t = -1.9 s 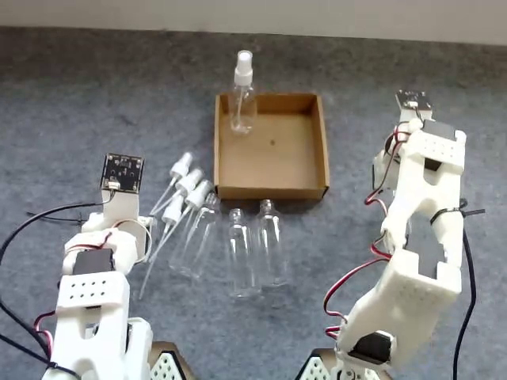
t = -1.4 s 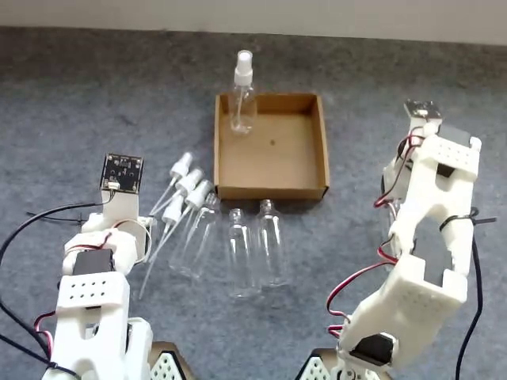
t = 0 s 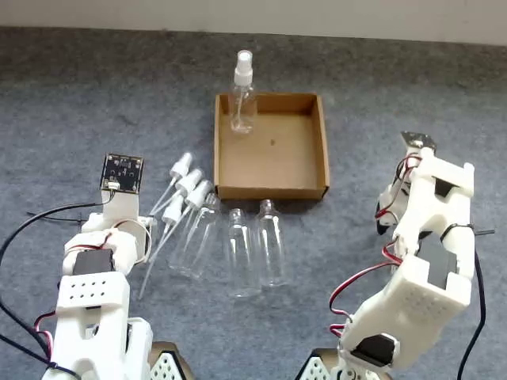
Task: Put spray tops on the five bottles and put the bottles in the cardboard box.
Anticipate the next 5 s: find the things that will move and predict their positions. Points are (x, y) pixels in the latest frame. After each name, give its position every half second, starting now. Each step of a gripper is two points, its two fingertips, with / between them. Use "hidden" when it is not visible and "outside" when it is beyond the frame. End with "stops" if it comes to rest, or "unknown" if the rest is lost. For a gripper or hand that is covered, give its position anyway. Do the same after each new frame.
left gripper: (128, 218)/(149, 218) (128, 218)/(149, 218) (128, 218)/(149, 218) (128, 218)/(149, 218) (128, 218)/(149, 218) (128, 218)/(149, 218) (128, 218)/(149, 218) (128, 218)/(149, 218) (128, 218)/(149, 218) (125, 213)/(147, 213) (136, 183)/(159, 188)
right gripper: (380, 233)/(420, 237) (382, 228)/(422, 234) (384, 224)/(424, 230) (382, 214)/(420, 220) (377, 199)/(412, 206) (372, 199)/(404, 203) (372, 199)/(404, 203) (369, 207)/(402, 211) (367, 215)/(399, 219) (370, 195)/(402, 198) (341, 198)/(374, 196)

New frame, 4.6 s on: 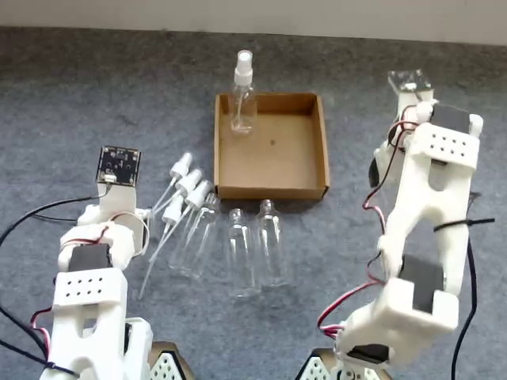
clear plastic bottle: hidden hidden (322, 222) (324, 228) (322, 230) hidden (277, 198) (243, 203) (257, 197) stops
white spray top: (174, 177) (174, 177) (174, 177) (164, 171) (127, 138) (103, 116) (137, 108) (186, 63) (274, 65) (279, 75) (281, 91)
left gripper: (124, 211)/(146, 211) (139, 176)/(162, 182) (154, 151)/(177, 161) (163, 150)/(181, 159) (132, 105)/(152, 110) (101, 78)/(128, 79) (127, 65)/(165, 69) (170, 23)/(216, 26) (279, 28)/(312, 39) (283, 42)/(313, 54) (282, 63)/(310, 76)
right gripper: (372, 182)/(404, 185) (334, 201)/(367, 198) (302, 218)/(337, 210) (300, 225)/(337, 214) (299, 226)/(336, 212) (318, 222)/(354, 205) (248, 191)/(287, 168) (215, 198)/(249, 173) (231, 186)/(267, 166) (231, 186)/(270, 167) (233, 186)/(272, 167)

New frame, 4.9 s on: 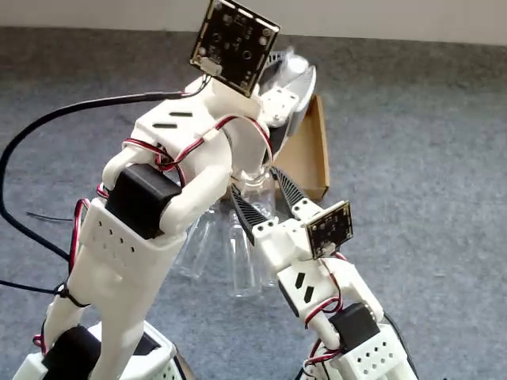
clear plastic bottle: (258, 199) (261, 199) (264, 200) (265, 199) (265, 199) (265, 199) (266, 199) (277, 194) (281, 149) (283, 96) (314, 96)
white spray top: (284, 83) (271, 124) (258, 165) (259, 160) (259, 160) (260, 160) (260, 161) (273, 156) (278, 110) (280, 54) (316, 58)
left gripper: (286, 53)/(314, 66) (268, 103)/(294, 115) (250, 152)/(274, 163) (239, 136)/(271, 147) (225, 120)/(261, 131) (229, 116)/(254, 125) (243, 130)/(271, 140) (195, 129)/(222, 142) (151, 151)/(174, 158) (111, 179)/(131, 178) (112, 180)/(131, 179)
right gripper: (232, 185)/(272, 167) (236, 188)/(274, 167) (239, 190)/(276, 168) (240, 186)/(277, 166) (239, 185)/(276, 166) (239, 184)/(276, 166) (239, 185)/(276, 166) (253, 177)/(290, 162) (260, 134)/(297, 122) (264, 82)/(301, 74) (296, 76)/(332, 74)

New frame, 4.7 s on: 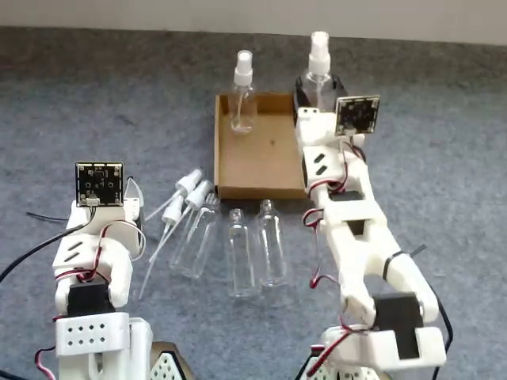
clear plastic bottle: (318, 97) (312, 94) (305, 98) (300, 106) (301, 106) (303, 107) (302, 108) hidden (301, 108) stops
white spray top: (319, 59) (313, 58) (306, 63) (300, 72) (302, 72) (307, 72) stops
right gripper: (299, 78)/(336, 76) (294, 74)/(329, 73) (288, 77)/(321, 75) (283, 85)/(314, 82) (284, 85)/(317, 82) (288, 82)/(323, 79) (290, 74)/(324, 70) (292, 35)/(333, 29) (250, 167)/(284, 156) (248, 244)/(280, 230) (255, 262)/(286, 247)

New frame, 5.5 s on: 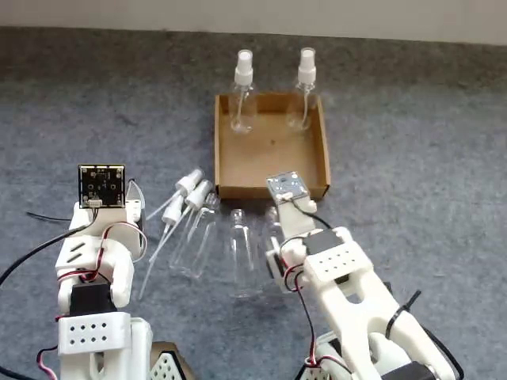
clear plastic bottle: (280, 249) (391, 223) (392, 224) (393, 224) (393, 224) (393, 224) (393, 224) (397, 225) (414, 228) hidden hidden
white spray top: (176, 192) (176, 192) (176, 192) (178, 194) (184, 199) (183, 199) (172, 193) (147, 168) (130, 164) (140, 182) (149, 201)
white spray top: (189, 209) (189, 209) (189, 209) (190, 211) (193, 220) (191, 219) stops
left gripper: (113, 180)/(132, 180) (122, 180)/(141, 180) (144, 170)/(163, 178) (164, 164)/(184, 177) (173, 168)/(195, 181) (177, 162)/(201, 175) (178, 175)/(194, 187) (152, 146)/(167, 155) (134, 141)/(149, 148) (142, 159)/(160, 165) (151, 178)/(170, 183)
right gripper: (269, 260)/(298, 249) (379, 242)/(410, 234) (383, 244)/(411, 234) (386, 245)/(413, 234) (386, 245)/(413, 234) (386, 245)/(413, 234) (386, 245)/(413, 234) (390, 245)/(417, 235) (406, 242)/(433, 234) (394, 229)/(422, 223) (382, 216)/(411, 212)

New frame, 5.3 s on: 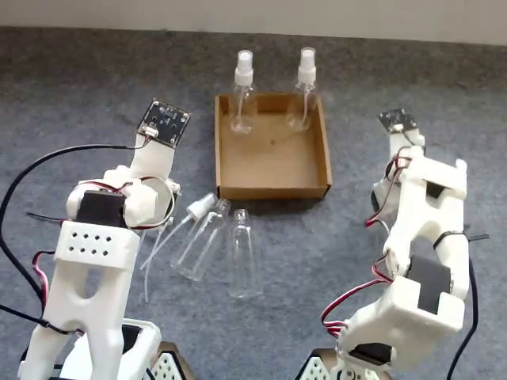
clear plastic bottle: hidden hidden (264, 202) (259, 204) (264, 215) (265, 219) stops
white spray top: (154, 212) (160, 161) (165, 109) (230, 97) (293, 107) (301, 103) (298, 101) (305, 123) (314, 130) (307, 119) (309, 110)
left gripper: (156, 189)/(176, 194) (157, 136)/(183, 142) (158, 83)/(190, 91) (224, 67)/(259, 79) (295, 76)/(327, 92) (302, 73)/(336, 89) (296, 71)/(333, 88) (306, 95)/(339, 111) (316, 102)/(348, 120) (308, 90)/(340, 107) (312, 80)/(343, 96)
right gripper: (375, 208)/(405, 206) (315, 204)/(348, 196) (255, 200)/(290, 186) (237, 200)/(273, 180) (238, 207)/(278, 183) (238, 210)/(279, 185) stops

